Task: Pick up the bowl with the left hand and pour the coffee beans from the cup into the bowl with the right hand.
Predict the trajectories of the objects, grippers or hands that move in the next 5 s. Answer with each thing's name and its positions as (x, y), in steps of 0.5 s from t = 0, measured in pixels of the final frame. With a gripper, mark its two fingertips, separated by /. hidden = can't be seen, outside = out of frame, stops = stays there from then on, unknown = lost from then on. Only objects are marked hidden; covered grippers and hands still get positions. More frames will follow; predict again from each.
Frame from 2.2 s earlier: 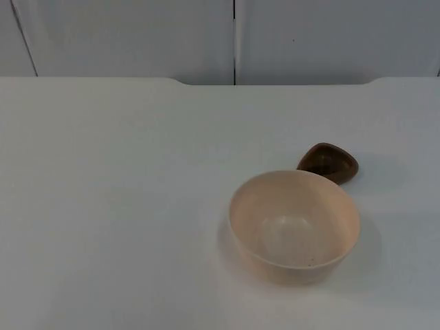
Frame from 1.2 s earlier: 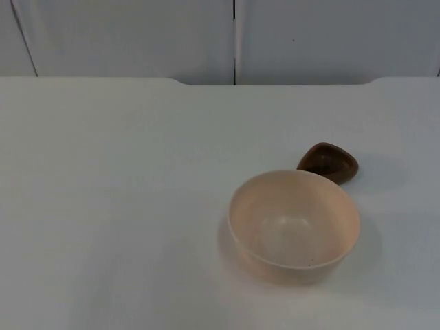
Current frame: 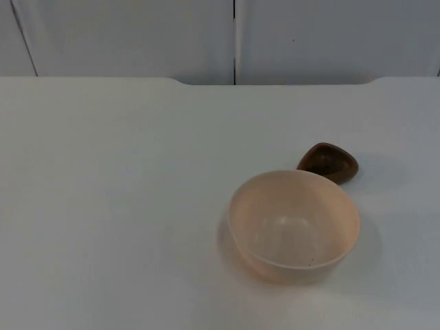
pale pink bowl: (294, 226) (294, 226) (294, 226) (294, 226) (294, 226) (294, 226) (294, 226) (294, 226) (294, 226) (286, 228) (271, 218)
robot's left gripper: outside outside outside/(22, 15) (47, 107)/(125, 99) (115, 170)/(189, 172) (137, 171)/(208, 166) (178, 196)/(245, 193) (188, 214)/(251, 210) (195, 229)/(256, 227) (208, 227)/(242, 226) (225, 226)/(225, 226)

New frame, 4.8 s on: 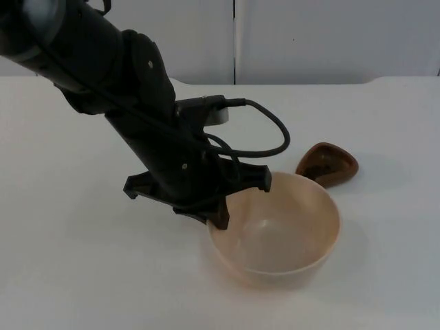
pale pink bowl: (274, 230) (267, 200) (224, 156) (195, 168) (181, 168) stops
robot's left gripper: (224, 227)/(225, 227) (211, 197)/(211, 197) (169, 148)/(170, 148) (139, 154)/(140, 155) (124, 156)/(125, 156) stops
robot's right gripper: outside outside outside outside outside outside outside outside outside outside (407, 27)/outside

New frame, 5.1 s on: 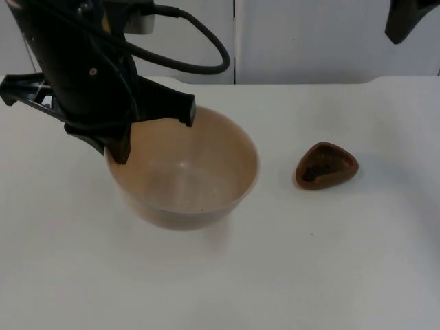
brown triangular wooden cup: (327, 167) (327, 167) (327, 167) (327, 167) (327, 167) (327, 167) (327, 167) (326, 166) (324, 164) (325, 148) (343, 96)
coffee beans: (318, 172) (318, 172) (318, 172) (318, 172) (318, 172) (318, 172) (318, 172) (317, 171) (313, 168) (313, 153) (329, 101)
robot's right gripper: (402, 34)/outside (367, 68)/(418, 52) (346, 111)/(388, 89) (338, 144)/(376, 129) (332, 156)/(366, 140) (333, 155)/(356, 144) (330, 153)/(351, 144) (331, 162)/(349, 154) (336, 158)/(341, 156) (338, 142)/(342, 141) (356, 92)/(361, 90)

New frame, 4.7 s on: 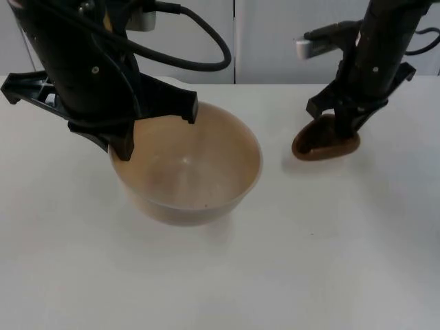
brown triangular wooden cup: (325, 138) (355, 67) (344, 43) (306, 38) (273, 48) (276, 46) (274, 34) (265, 17) (257, 0) hidden hidden
coffee beans: (313, 143) (340, 72) (327, 49) (287, 46) (255, 60) (258, 60) (256, 46) (250, 24) (243, 3) (237, 4) (212, 182)
robot's right gripper: (340, 133)/(345, 131) (373, 63)/(378, 61) (385, 18)/(391, 16) (322, 29)/(328, 27) (285, 31)/(290, 26) (291, 21)/(296, 15) (291, 15)/(297, 9) outside outside outside outside

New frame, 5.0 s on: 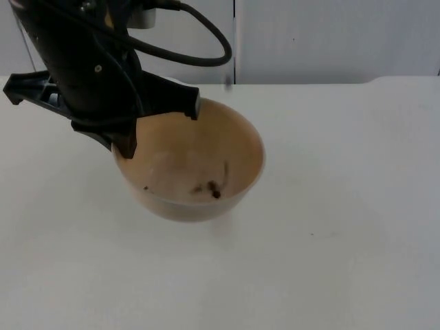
pale pink bowl: (188, 159) (188, 159) (188, 159) (188, 159) (188, 159) (189, 158) (190, 158) (191, 155) (194, 155) (202, 156) (198, 173)
brown triangular wooden cup: hidden hidden hidden hidden hidden hidden (258, 0) (273, 6) (289, 10) (303, 9) (315, 61)
coffee beans: (212, 182) (178, 191) (190, 194) (190, 195) (189, 195) (188, 194) (189, 193) (191, 191) (195, 191) (203, 193) (199, 208)
robot's left gripper: (129, 152)/(130, 152) (129, 152)/(130, 152) (129, 152)/(130, 152) (129, 152)/(130, 152) (129, 152)/(130, 152) (129, 151)/(130, 151) (130, 151)/(131, 151) (132, 149)/(133, 149) (133, 148)/(134, 148) (145, 151)/(146, 151) (131, 155)/(132, 155)
robot's right gripper: outside outside outside outside outside outside outside outside outside outside (343, 77)/(349, 75)

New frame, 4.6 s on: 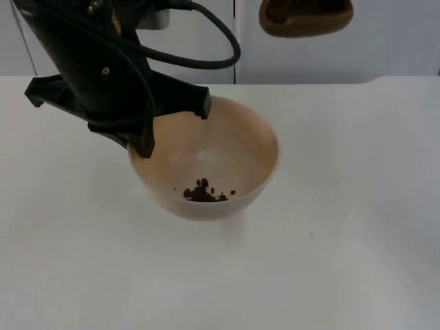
pale pink bowl: (203, 157) (196, 178) (189, 199) (186, 207) stops
brown triangular wooden cup: (306, 8) (317, 74) (328, 141) (330, 180) (328, 188) stops
coffee beans: (205, 194) (198, 212) (191, 229) (189, 237) stops
robot's left gripper: (148, 152)/(148, 152) (132, 159)/(132, 159) (137, 191)/(138, 191) (138, 206)/(138, 206) (138, 206)/(139, 206) (138, 205)/(140, 205) (112, 206)/(173, 210) (110, 191)/(174, 195) (92, 83)/(166, 82) outside outside
robot's right gripper: outside (345, 92)/(351, 91) (346, 148)/(352, 147) (346, 176)/(351, 175) (346, 183)/(352, 182) (337, 184)/(357, 179) (331, 174)/(359, 167) (336, 110)/(377, 102) outside outside outside

